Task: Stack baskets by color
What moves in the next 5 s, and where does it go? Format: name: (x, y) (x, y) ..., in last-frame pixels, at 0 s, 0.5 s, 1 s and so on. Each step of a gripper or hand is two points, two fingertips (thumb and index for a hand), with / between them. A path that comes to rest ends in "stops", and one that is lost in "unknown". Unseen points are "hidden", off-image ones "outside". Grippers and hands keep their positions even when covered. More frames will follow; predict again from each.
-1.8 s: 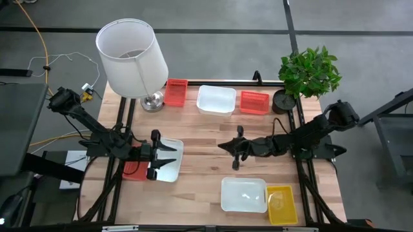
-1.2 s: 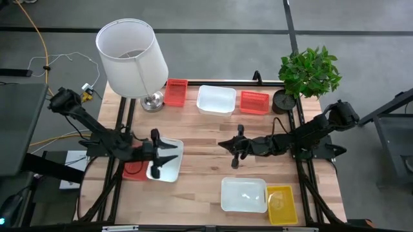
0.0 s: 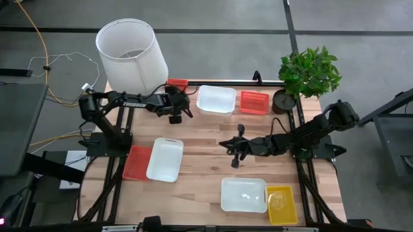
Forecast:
red plastic basket: (176, 92) (176, 92) (172, 92) (158, 115) (145, 137) (136, 157) (139, 161) (141, 164) stops
robot's left gripper: (177, 99)/(178, 105) (178, 100)/(178, 103) (175, 109)/(175, 109) (165, 151)/(165, 151) (139, 171)/(139, 171) (138, 173)/(138, 173) (140, 177)/(140, 177) (142, 182)/(142, 182) (144, 176)/(143, 181) (146, 171)/(145, 181) (159, 172)/(159, 179)

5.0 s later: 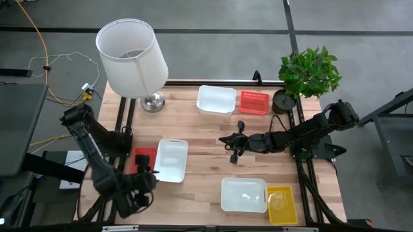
red plastic basket: (254, 102) (254, 102) (254, 102) (254, 102) (254, 102) (254, 102) (254, 102) (254, 110) (219, 127) (184, 144) (156, 158)
robot's left gripper: (159, 172)/(159, 179) (185, 155)/(185, 157) (185, 141)/(185, 144) (180, 142)/(180, 144) (177, 142)/(177, 145) (177, 144)/(177, 147) (174, 151)/(174, 154) (167, 156)/(166, 159) (163, 151)/(163, 154) (162, 154)/(161, 157) (153, 159)/(152, 163)
robot's right gripper: (219, 139)/(219, 139) (218, 141)/(218, 141) (218, 141)/(218, 141) (227, 131)/(229, 127) (246, 118)/(252, 111) (246, 115)/(252, 108) (251, 114)/(254, 107) (249, 120)/(249, 120) (218, 146)/(218, 146) (185, 158)/(185, 158) (165, 160)/(165, 160)

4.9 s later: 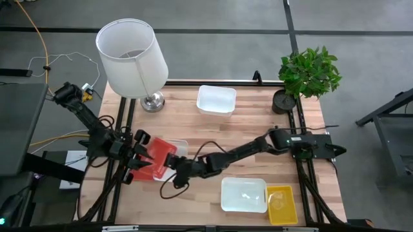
red plastic basket: (157, 157) (152, 160) (146, 162) (146, 163) (146, 163) (145, 163) (144, 162) stops
robot's left gripper: (153, 159)/(152, 163) (152, 160)/(151, 163) (152, 160)/(151, 163) (152, 160)/(151, 163) (152, 160)/(151, 163) (153, 160)/(151, 163) (153, 161)/(152, 164) (156, 160)/(156, 163) (179, 154)/(179, 154) (162, 152)/(162, 152) (154, 162)/(154, 162)
robot's right gripper: (168, 161)/(168, 161) (161, 163)/(161, 163) (157, 164)/(157, 164) (160, 163)/(160, 163) (161, 164)/(159, 164) (158, 165)/(153, 162) (163, 158)/(159, 156) (192, 150)/(192, 150) (218, 141)/(218, 141) (218, 133)/(218, 133) (219, 135)/(219, 135)

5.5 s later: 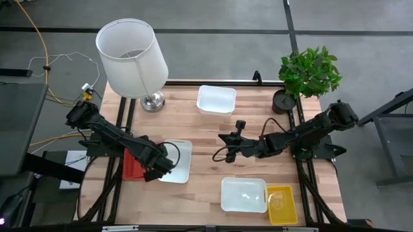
robot's left gripper: (147, 160)/(147, 160) (143, 161)/(143, 161) (151, 158)/(151, 158) (180, 153)/(180, 153) (184, 155)/(184, 155) (184, 155)/(184, 155) (184, 153)/(184, 155) (184, 152)/(184, 161) (159, 160)/(162, 169) (159, 156)/(165, 163) (161, 157)/(165, 162)
robot's right gripper: (218, 135)/(218, 135) (218, 135)/(218, 135) (219, 135)/(219, 135) (222, 138)/(222, 138) (223, 139)/(223, 139) (222, 141)/(222, 141) stops

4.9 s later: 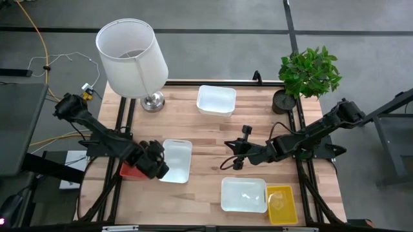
white plastic basket: (175, 161) (172, 169) (188, 148) (197, 129) (207, 110) (216, 92) (216, 98) (214, 103) (213, 107) stops
white plastic basket: (216, 101) (216, 101) (216, 101) (216, 101) (216, 101) (216, 101) (216, 102) (214, 106) (213, 110) stops
human hand: outside outside outside outside outside (190, 206)/(165, 211) (191, 210)/(166, 215) (191, 213)/(166, 218) (191, 214)/(165, 220) (192, 216)/(165, 223) outside
robot's left gripper: (160, 156)/(166, 163) (167, 160)/(167, 160) (183, 132)/(183, 132) (205, 98)/(205, 98) (220, 77)/(220, 77) (218, 72)/(218, 72) (217, 82)/(217, 82) (218, 89)/(218, 89) (217, 91)/(217, 92) (218, 89)/(217, 96) (215, 100)/(213, 108)
robot's right gripper: (224, 142)/(224, 142) (224, 142)/(224, 142) (225, 143)/(225, 143) (240, 144)/(240, 144) (240, 143)/(240, 143) stops

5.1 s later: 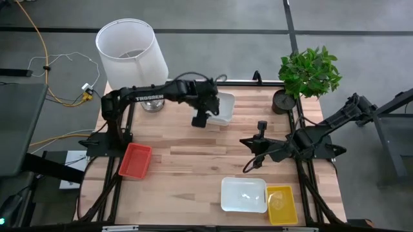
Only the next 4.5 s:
robot's left gripper: (213, 107)/(211, 114) (211, 109)/(209, 116) (209, 110)/(209, 117) (209, 110)/(208, 117) (210, 111)/(210, 112) (211, 110)/(211, 111) (211, 112)/(211, 112) (211, 117)/(211, 117) (207, 114)/(207, 114) (208, 109)/(208, 111)

